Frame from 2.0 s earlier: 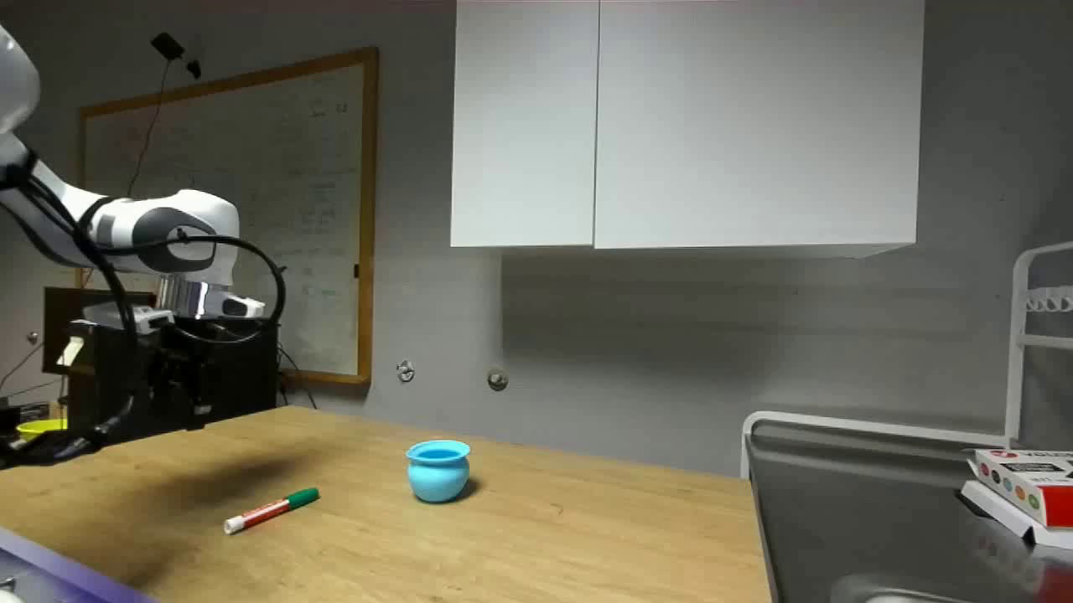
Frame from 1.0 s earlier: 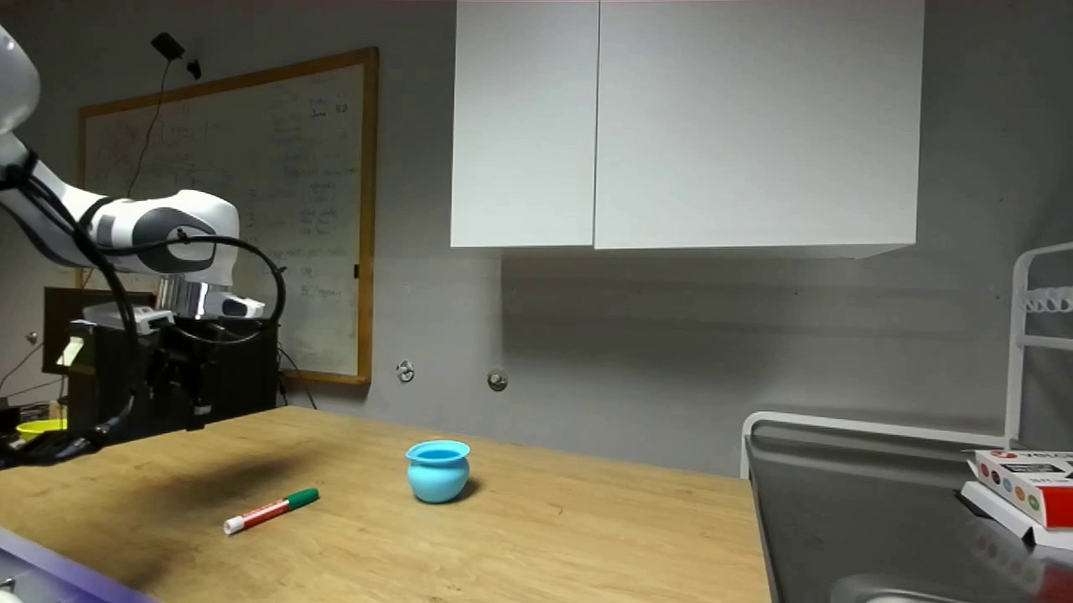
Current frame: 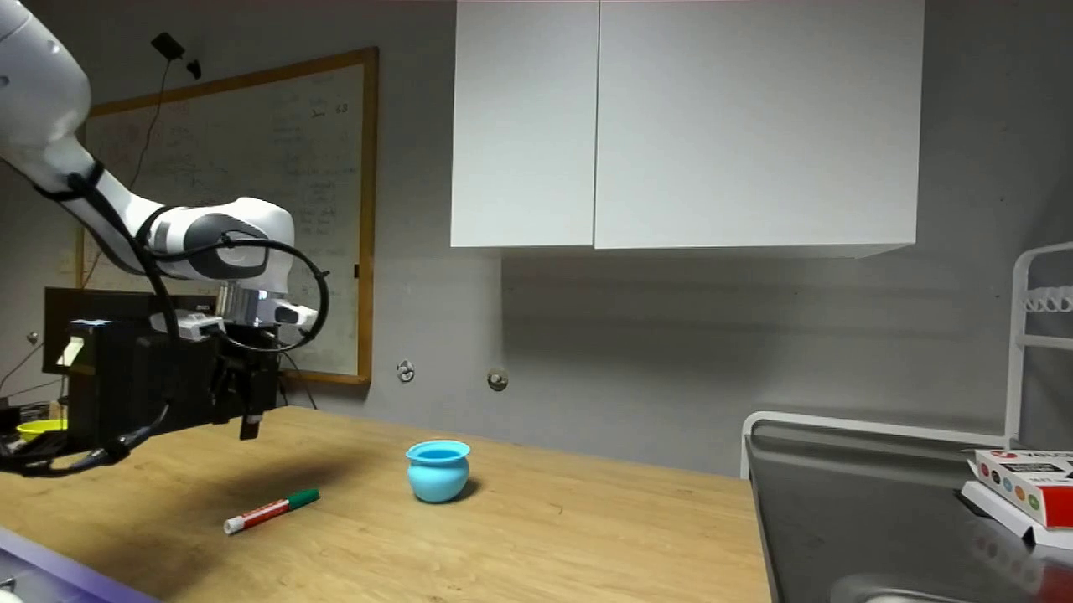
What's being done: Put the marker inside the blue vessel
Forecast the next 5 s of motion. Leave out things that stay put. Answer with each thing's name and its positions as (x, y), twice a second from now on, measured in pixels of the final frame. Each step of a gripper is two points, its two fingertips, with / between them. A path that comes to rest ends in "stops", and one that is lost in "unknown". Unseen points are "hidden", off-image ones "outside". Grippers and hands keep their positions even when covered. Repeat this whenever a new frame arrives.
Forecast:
red marker with green cap: (272, 511) (272, 511) (272, 511) (274, 502) (278, 491) (288, 466) (311, 412) (361, 378) (419, 355) (461, 349) (472, 375)
gripper: (247, 439)/(221, 425) (282, 473)/(257, 457) (287, 511)/(259, 493) (285, 528)/(262, 518) (284, 516)/(280, 515) (290, 498)/(287, 497) (315, 445)/(312, 444) (368, 377)/(366, 377) (440, 351)/(439, 351) (485, 370)/(485, 370) (507, 418)/(506, 417)

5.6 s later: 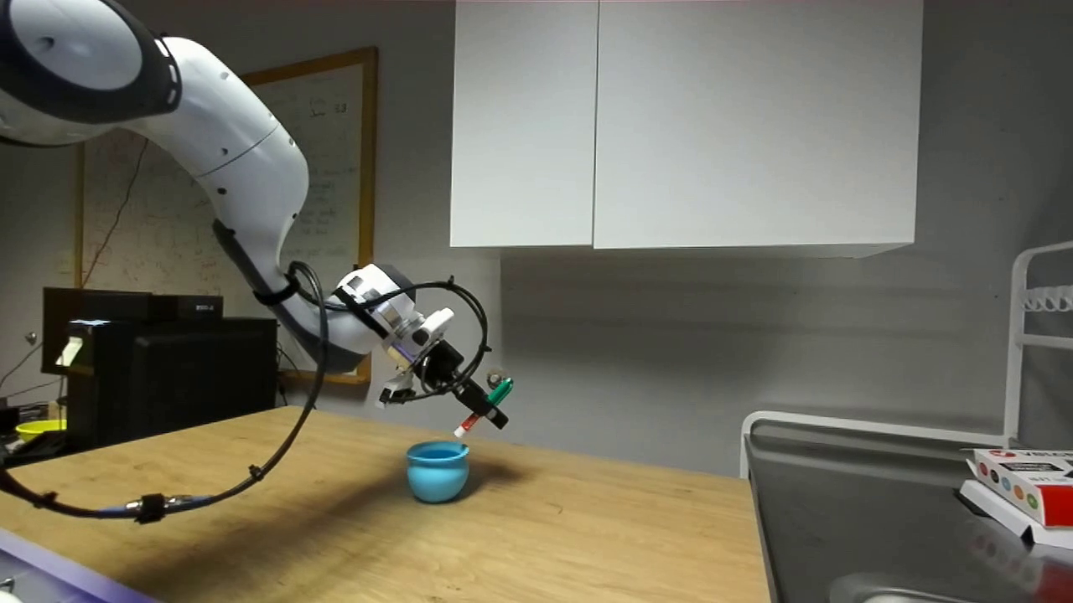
red marker with green cap: (485, 407) (483, 411) (478, 425) (468, 428) (457, 427) (448, 415) (447, 403) (449, 406) (455, 423) (456, 440) (453, 452)
gripper: (507, 426)/(506, 425) (506, 428)/(506, 427) (500, 444)/(500, 443) (489, 447)/(489, 446) (481, 445)/(482, 444) (472, 430)/(473, 429) (470, 413)/(471, 412) (473, 417)/(474, 416) (473, 430)/(473, 430) (470, 429)/(476, 426) (460, 429)/(469, 423)

